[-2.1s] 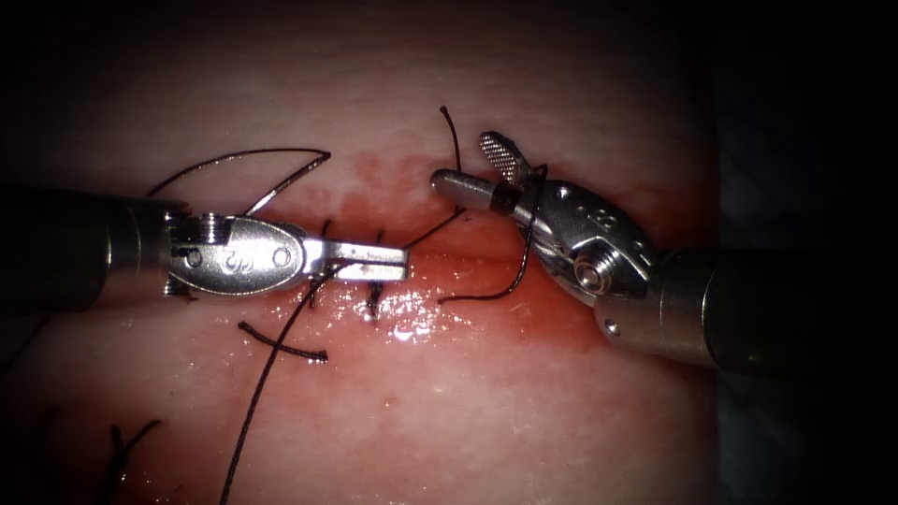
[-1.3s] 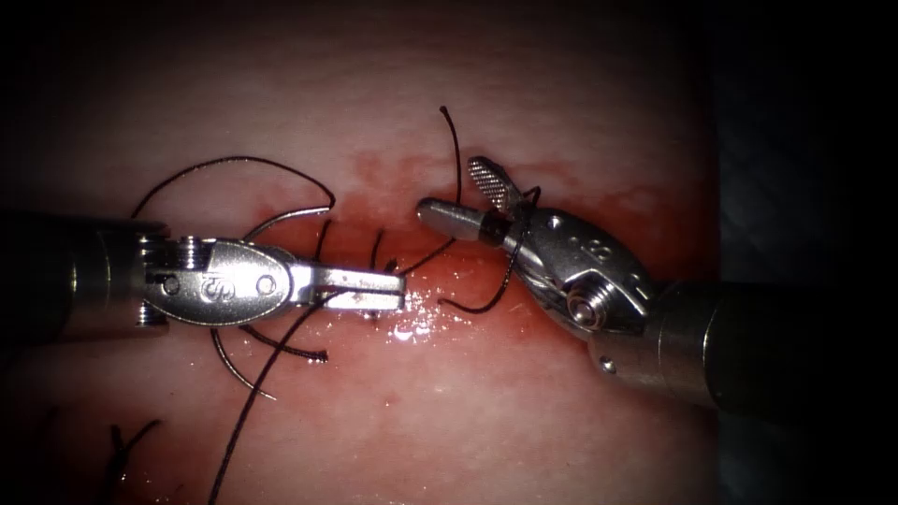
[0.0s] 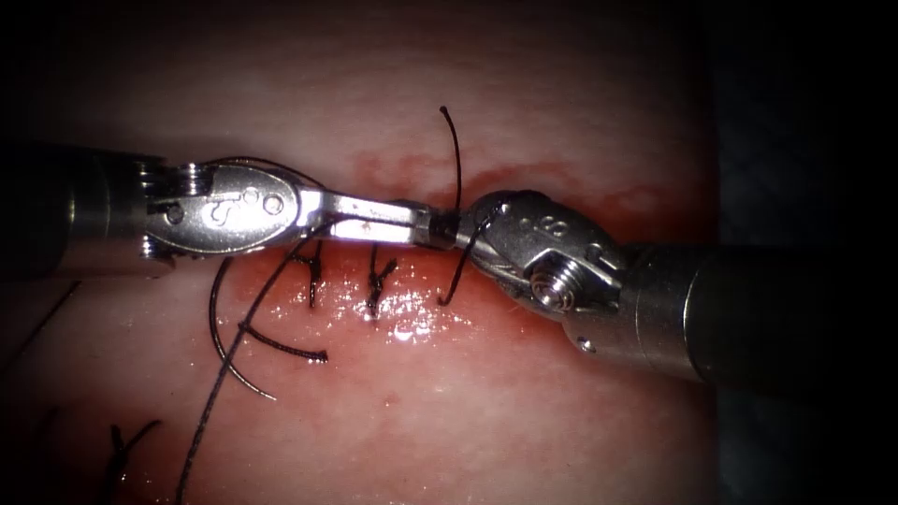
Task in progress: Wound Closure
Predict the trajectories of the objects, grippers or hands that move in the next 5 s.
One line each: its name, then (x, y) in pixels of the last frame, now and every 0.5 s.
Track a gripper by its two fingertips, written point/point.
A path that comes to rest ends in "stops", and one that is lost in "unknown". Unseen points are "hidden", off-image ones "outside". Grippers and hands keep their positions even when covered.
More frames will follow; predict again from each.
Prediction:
black suture thread: (302, 250) (295, 236) (292, 233) (299, 252) (313, 283) (337, 288) (345, 296) (352, 291) (358, 272) (359, 264) (358, 262)
left gripper: (429, 217)/(428, 237) (420, 184)/(417, 202) (422, 179)/(419, 195) (418, 224)/(415, 240) (414, 264)/(413, 282) (432, 269)/(432, 286) (428, 275)/(431, 292) (448, 265)/(451, 282) (464, 229)/(466, 245) (470, 216)/(471, 233) (466, 217)/(467, 234)
right gripper: (373, 220)/(376, 210) (355, 255)/(356, 243) (342, 263)/(342, 251) (340, 206)/(342, 194) (369, 201)/(373, 187) (377, 177)/(386, 163) (372, 216)/(420, 178) (401, 207)/(456, 175) (428, 178)/(485, 147) (414, 154)/(469, 126) (446, 132)/(453, 122)

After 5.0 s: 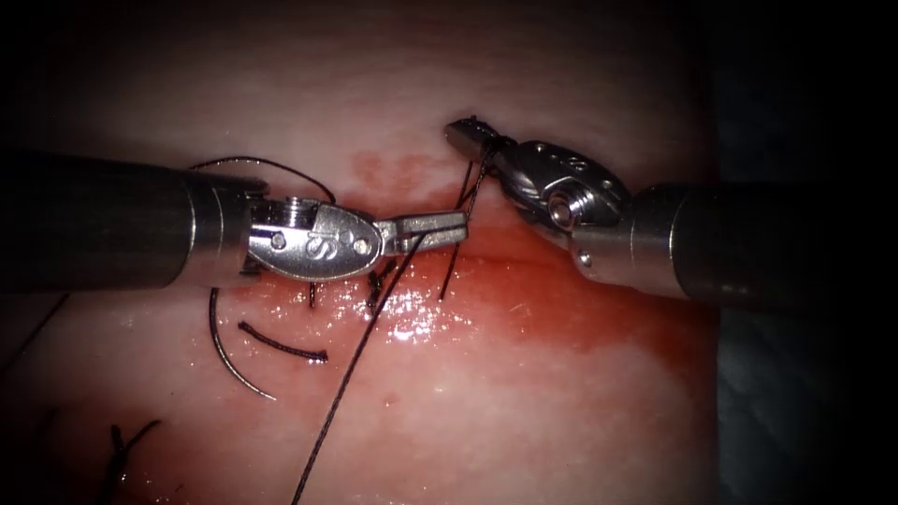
black suture thread: (358, 262) (354, 264) (346, 259) (339, 250) (333, 233) (323, 220) (313, 207) (314, 203) stops
left gripper: (466, 217)/(467, 234) (457, 219)/(459, 236) (440, 204)/(441, 221) (434, 175)/(436, 191) (445, 125)/(448, 140) (437, 79)/(439, 93) (430, 33)/(431, 46) (434, 12)/(436, 18) (441, 0)/(442, 0) outside outside
right gripper: (446, 132)/(453, 122) (441, 143)/(448, 133) (438, 182)/(445, 171) (434, 219)/(441, 208) (428, 254)/(436, 244) (422, 282)/(430, 271) (415, 310)/(424, 299) (405, 353)/(412, 341) (393, 397)/(398, 383) (372, 424)/(377, 410) (375, 434)/(380, 419)

